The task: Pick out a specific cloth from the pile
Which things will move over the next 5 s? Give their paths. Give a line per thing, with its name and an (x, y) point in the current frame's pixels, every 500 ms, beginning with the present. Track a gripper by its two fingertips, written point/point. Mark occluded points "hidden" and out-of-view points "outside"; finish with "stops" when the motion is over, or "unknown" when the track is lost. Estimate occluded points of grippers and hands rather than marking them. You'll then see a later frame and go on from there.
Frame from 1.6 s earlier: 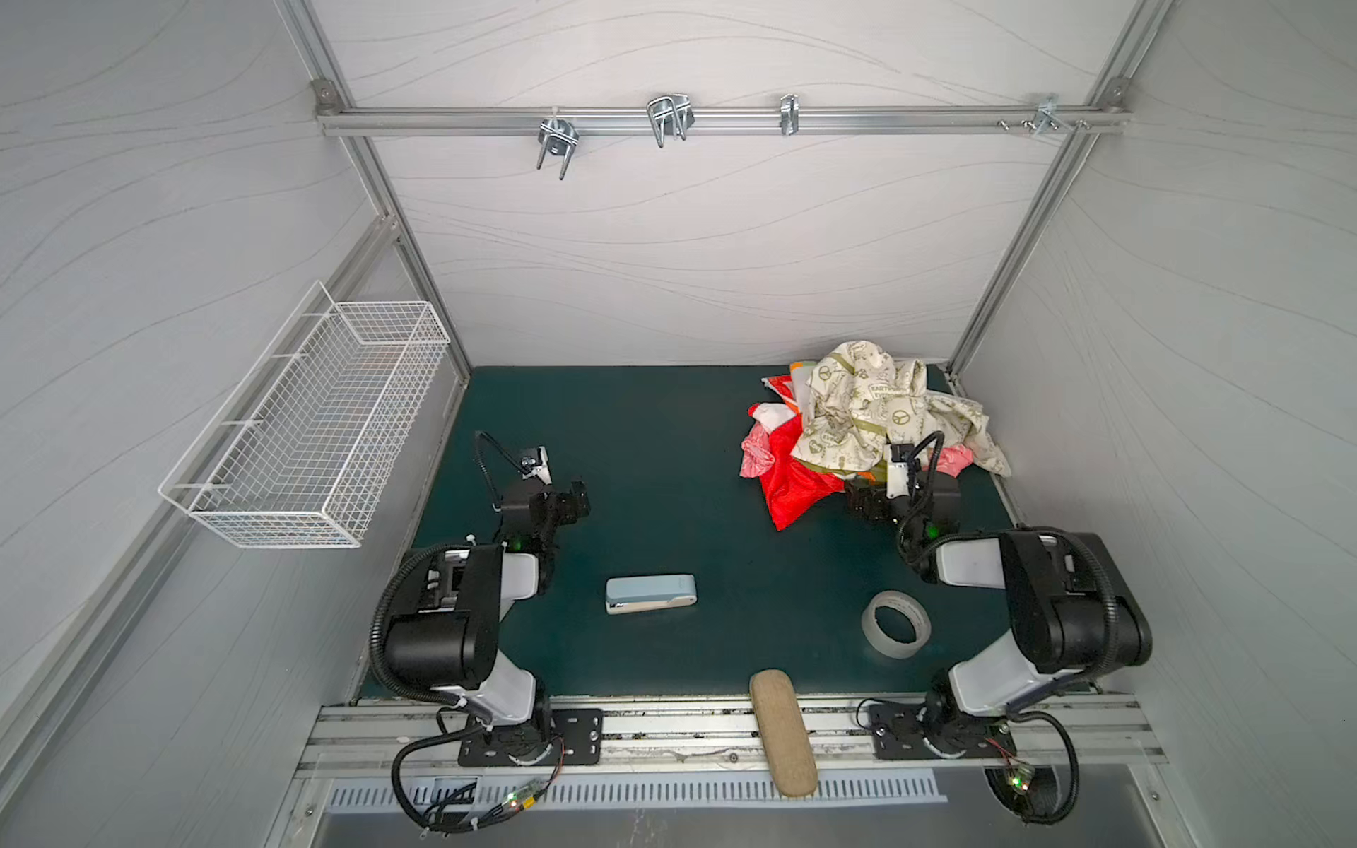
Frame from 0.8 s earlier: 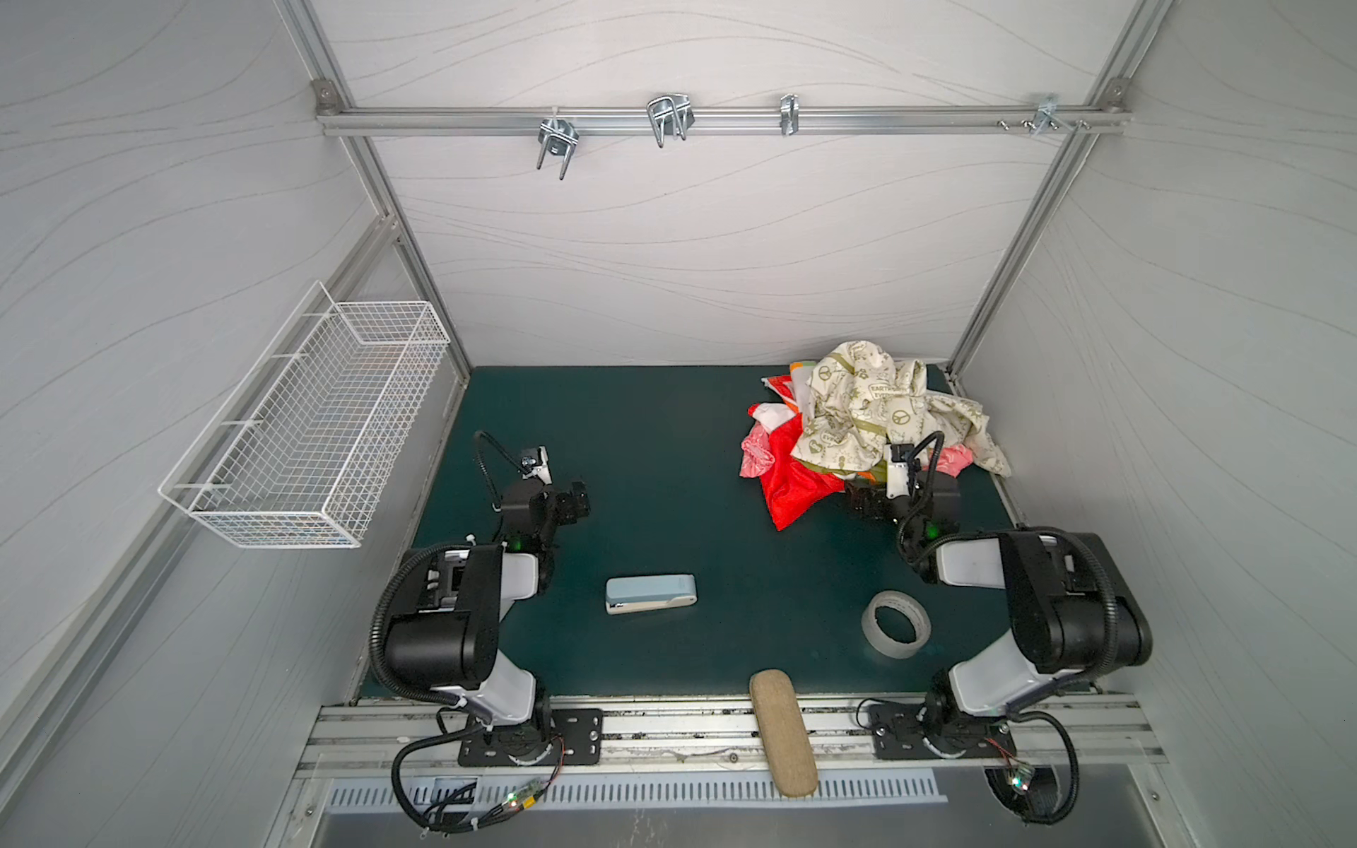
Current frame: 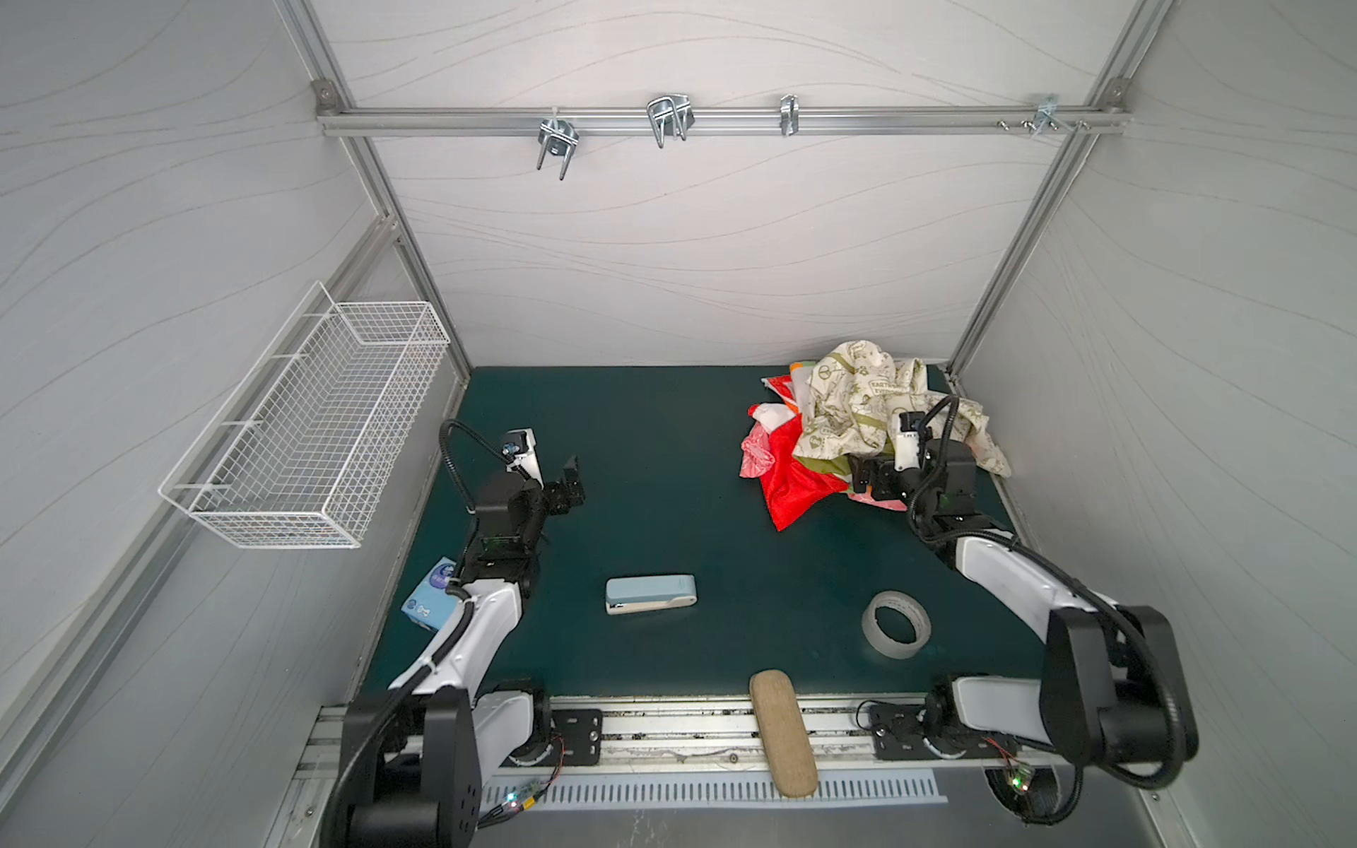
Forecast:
red, white and rainbow cloth: (810, 447) (810, 447) (810, 447) (808, 447) (808, 445) (810, 441) (820, 432) (829, 422) (829, 408) (819, 383) (808, 360)
cream and green patterned cloth: (884, 407) (887, 405) (889, 404) (892, 403) (893, 403) (895, 401) (907, 394) (912, 391) (913, 387) stops
left gripper: (581, 494)/(573, 460) (623, 509)/(608, 477) (666, 524)/(643, 494) (688, 532)/(661, 502) (690, 534)/(663, 502) (692, 536)/(664, 502) (693, 536)/(665, 502) (693, 534)/(663, 499) stops
right gripper: (852, 488)/(850, 458) (822, 503)/(815, 473) (792, 519)/(780, 488) (782, 527)/(769, 499) (786, 517)/(776, 495) (794, 493)/(788, 477) (818, 430)/(816, 415) (835, 386)/(833, 371) (841, 348)/(839, 333) (838, 282)/(836, 269) (812, 240)/(812, 229)

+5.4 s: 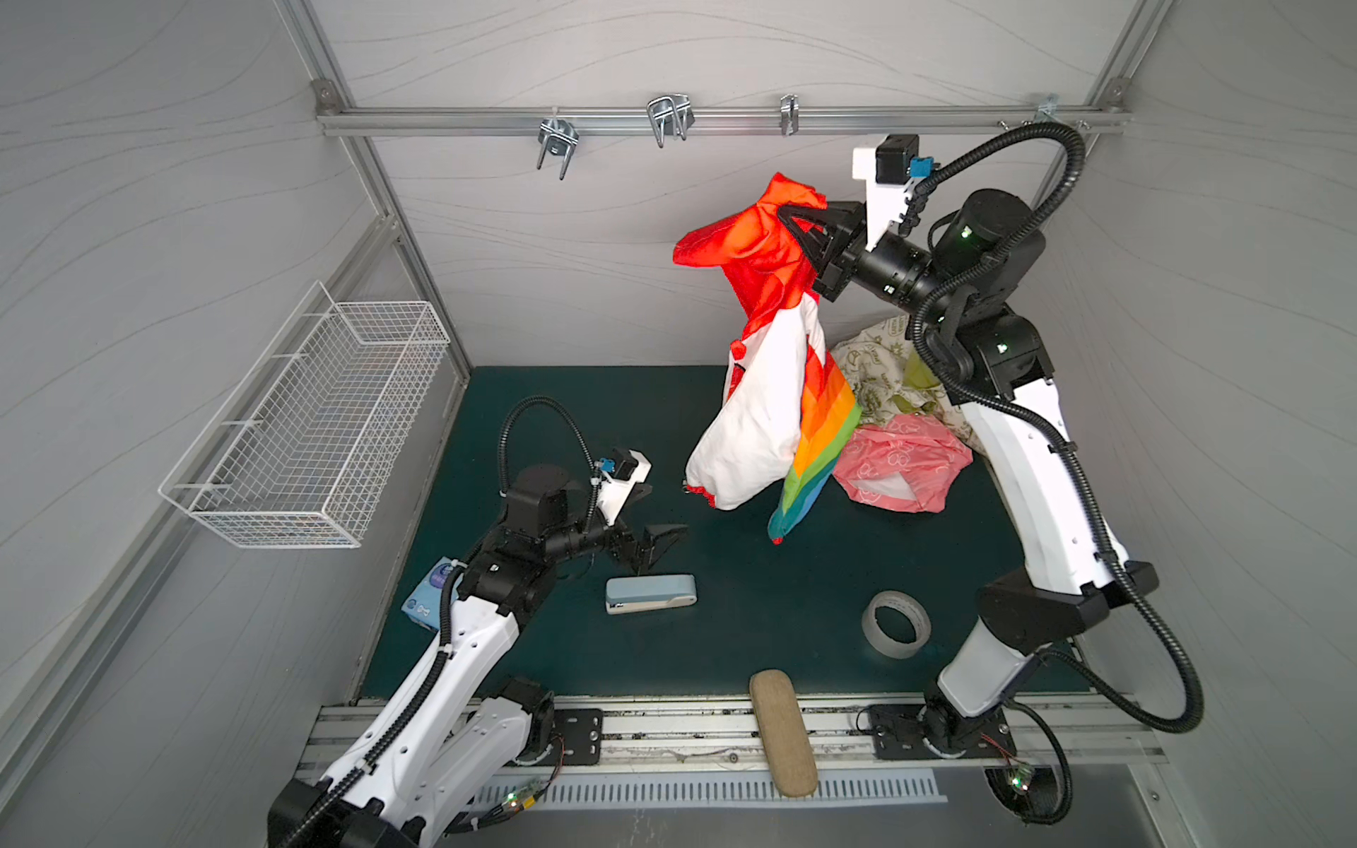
red, white and rainbow cloth: (770, 367) (697, 370) (670, 401) (685, 446) (686, 460) (683, 462) (657, 460) (619, 456) (600, 445) stops
left gripper: (689, 528)/(653, 488) (686, 530)/(648, 489) (685, 530)/(647, 490) (685, 532)/(647, 492) (685, 532)/(647, 492) (685, 532)/(647, 492) (686, 533)/(648, 493) (687, 536)/(649, 496) (689, 536)/(649, 496) (689, 536)/(649, 496) (693, 553)/(657, 519)
right gripper: (780, 216)/(782, 208) (674, 237)/(677, 229) (623, 295)/(625, 289) (647, 391)/(649, 384) (674, 436)/(675, 430) (685, 477)/(681, 469) (656, 482)/(653, 473) (619, 471)/(617, 462) (592, 460)/(592, 447) (608, 471)/(611, 449) (645, 479)/(632, 464)

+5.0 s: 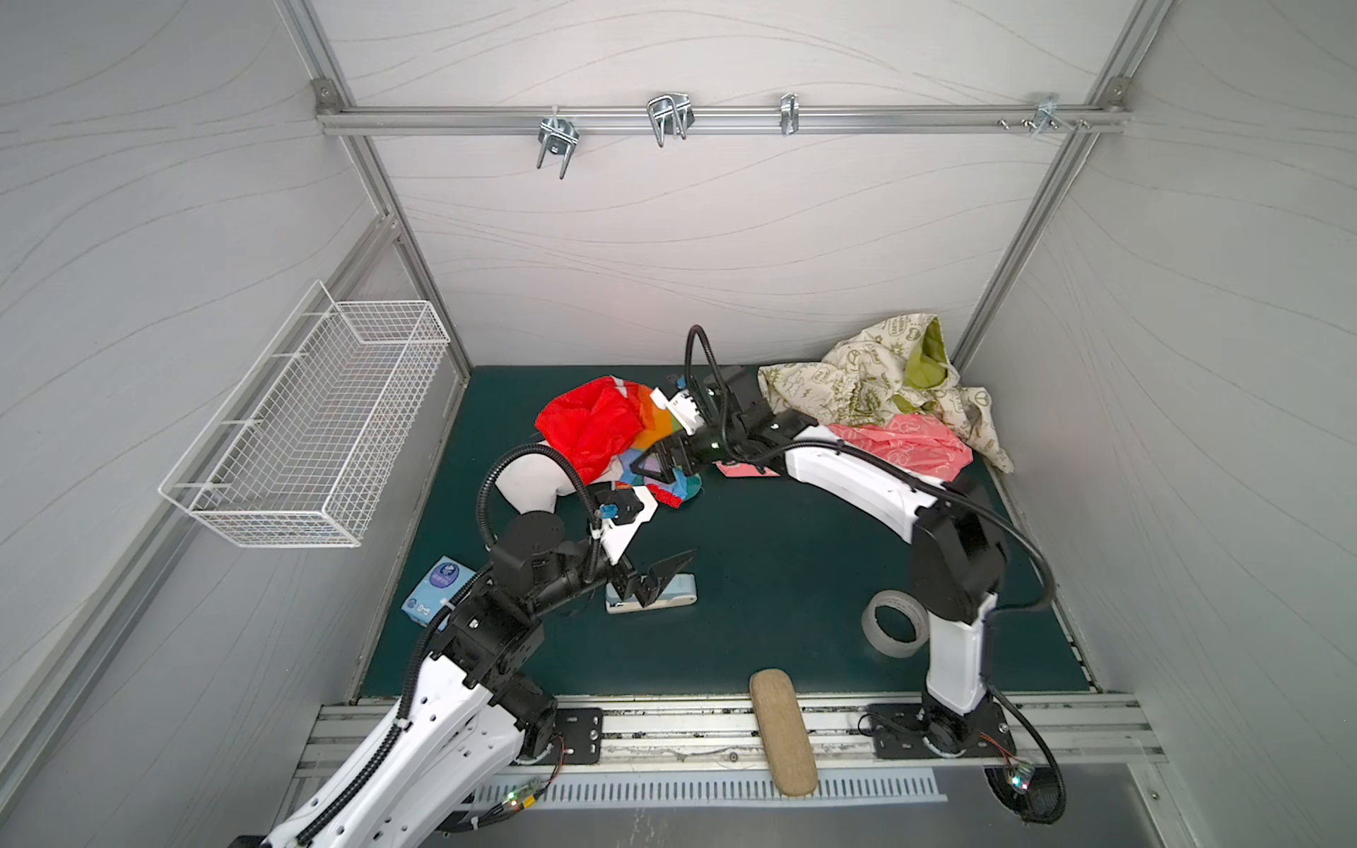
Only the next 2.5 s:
left gripper: (693, 553)/(657, 519) (676, 538)/(676, 515) (587, 517)/(587, 490) (589, 515)/(585, 494) (583, 509)/(577, 485) (583, 509)/(577, 485)
right gripper: (645, 479)/(632, 464) (812, 490)/(797, 464) (840, 505)/(835, 481) (859, 507)/(856, 483) stops

